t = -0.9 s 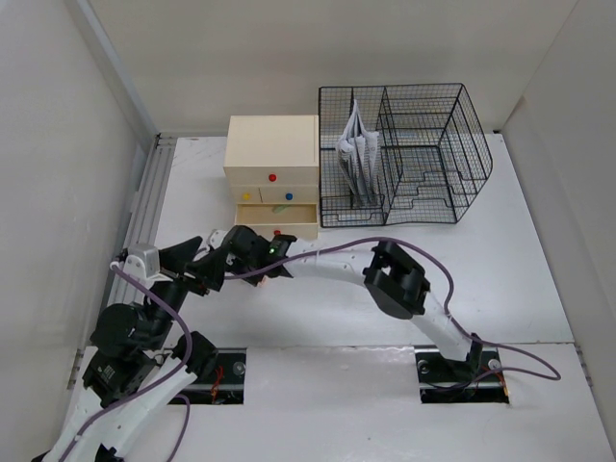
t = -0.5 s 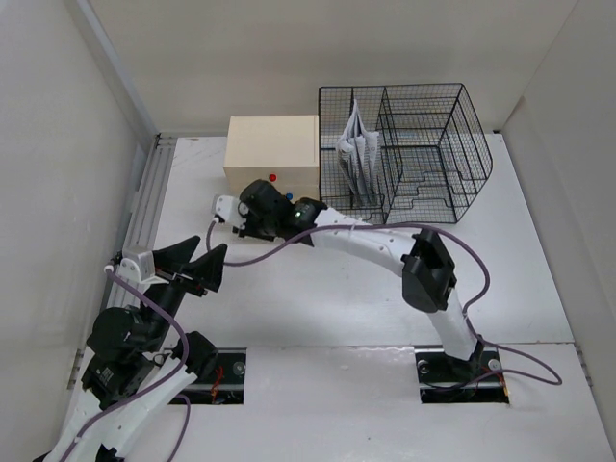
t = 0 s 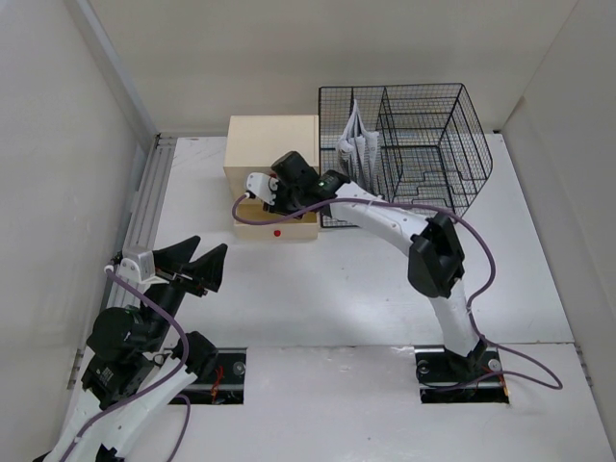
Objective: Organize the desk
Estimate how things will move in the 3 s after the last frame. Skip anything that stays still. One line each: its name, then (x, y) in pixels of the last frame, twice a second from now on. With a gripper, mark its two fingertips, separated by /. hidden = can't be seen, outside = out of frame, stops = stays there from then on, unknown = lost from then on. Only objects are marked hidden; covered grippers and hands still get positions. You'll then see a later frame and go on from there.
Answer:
cream drawer with red knob: (276, 222) (276, 222) (276, 222) (276, 216) (276, 210) (277, 207) (277, 205)
robot's right gripper: (285, 211)/(287, 203) (281, 213)/(281, 213) (269, 244)/(269, 244) (289, 232)/(289, 232) (299, 213)/(299, 213) (293, 227)/(293, 225) (325, 188)/(347, 154)

